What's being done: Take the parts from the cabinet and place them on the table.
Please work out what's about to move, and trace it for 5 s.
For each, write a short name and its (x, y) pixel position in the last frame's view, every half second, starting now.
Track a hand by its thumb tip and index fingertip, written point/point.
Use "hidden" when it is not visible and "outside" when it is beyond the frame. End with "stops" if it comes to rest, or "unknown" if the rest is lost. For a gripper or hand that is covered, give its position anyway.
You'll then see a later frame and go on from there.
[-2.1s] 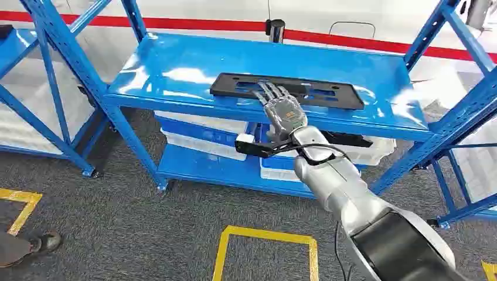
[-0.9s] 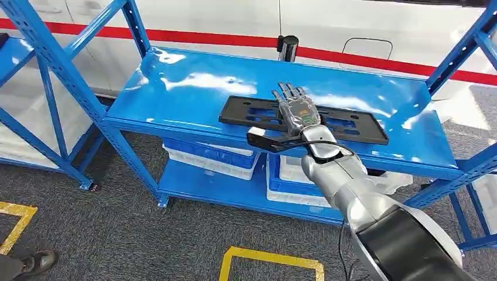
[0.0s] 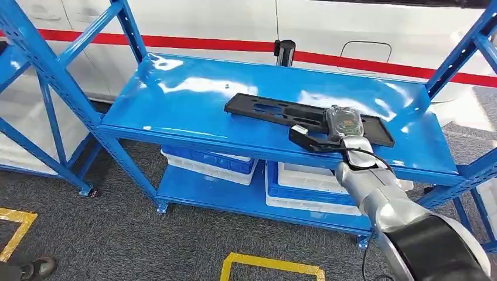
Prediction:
black plastic license plate holder: (308, 120) (288, 80) (264, 13) (251, 25) (254, 32) (254, 31) (258, 33) (257, 33) (260, 33) (263, 27) (268, 21)
right robot hand: (320, 123)/(328, 111) (308, 85)/(315, 71) (303, 27)/(308, 8) (308, 42)/(313, 23) (311, 48)/(315, 30) (308, 50)/(313, 33) (310, 53)/(315, 36) (309, 51)/(314, 35) (312, 51)/(317, 35) (317, 47)/(321, 30) (322, 43)/(327, 26)

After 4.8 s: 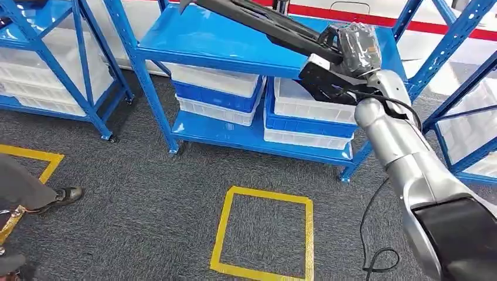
black plastic license plate holder: (269, 23) (266, 18) (269, 20) (275, 19) (279, 18) (281, 20) (284, 21) (283, 24) stops
right robot hand: (323, 45)/(328, 28) (320, 40)/(325, 23) (322, 41)/(327, 24) (328, 41)/(333, 24) (331, 42)/(336, 24) (334, 43)/(338, 26) stops

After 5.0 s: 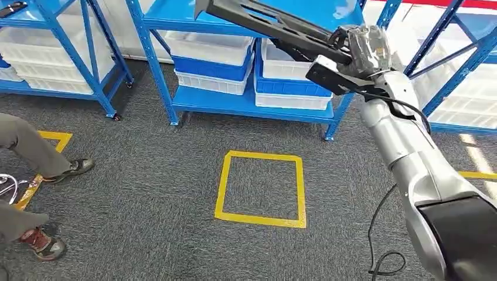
black plastic license plate holder: (282, 26) (286, 27) (285, 29) (287, 26) (284, 26) (281, 26) (283, 22) (290, 18) (293, 16) (293, 17) (309, 23)
right robot hand: (333, 47)/(338, 30) (336, 49)/(341, 32) (336, 49)/(341, 32) (338, 47)/(343, 30) (335, 46)/(340, 29) (333, 45)/(337, 28) (335, 42)/(340, 25) (343, 40)/(348, 23) (345, 38)/(350, 21) (346, 37)/(350, 20) (363, 43)/(367, 26)

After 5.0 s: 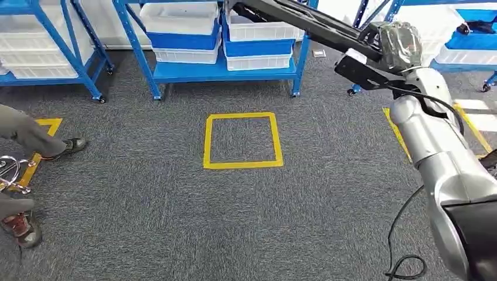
black plastic license plate holder: (309, 23) (302, 32) (321, 30) (335, 33) (344, 36) (340, 40) (347, 39) (353, 37) (358, 35) stops
right robot hand: (363, 43)/(367, 26) (355, 50)/(360, 33) (374, 51)/(378, 34) (387, 61)/(392, 44) (393, 65)/(398, 48) (390, 70)/(394, 53) (396, 69)/(401, 52) (402, 68)/(407, 50) (407, 65)/(411, 48) (411, 63)/(415, 46) (409, 61)/(414, 43)

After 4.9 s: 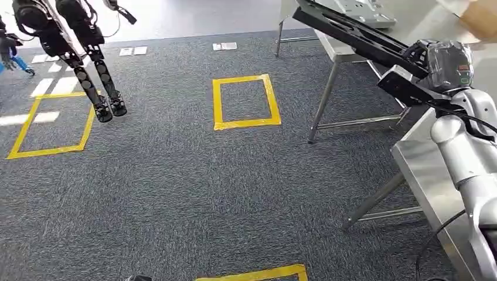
black plastic license plate holder: (361, 33) (357, 35) (384, 37) (399, 39) (413, 41) (419, 43) (412, 44) (407, 44) (404, 44) (402, 46) (401, 48)
right robot hand: (409, 61)/(414, 44) (408, 58)/(412, 40) (435, 68)/(440, 51) (447, 72)/(453, 55) (459, 75)/(466, 59) (464, 77)/(472, 61) (459, 76)/(467, 60) (454, 75)/(463, 59) (451, 75)/(459, 59) (449, 76)/(457, 60) (447, 78)/(455, 62)

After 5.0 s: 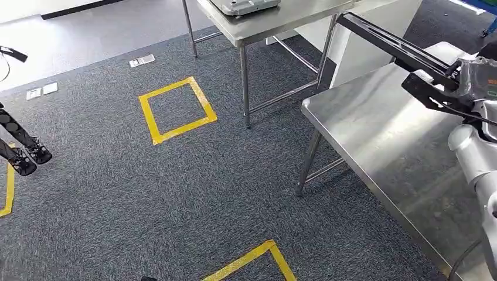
black plastic license plate holder: (401, 48) (400, 46) (399, 43) (397, 42) (392, 49) (391, 48) (386, 43) (383, 42) (401, 50) (405, 82) (391, 124)
right robot hand: (447, 78)/(455, 62) (447, 76)/(455, 60) (447, 74)/(454, 58) (445, 73)/(452, 57) (438, 78)/(445, 62) (435, 78)/(442, 61) (429, 74)/(436, 57) (428, 72)/(435, 56) (444, 80)/(452, 64) (446, 109)/(454, 93) (450, 105)/(462, 78)

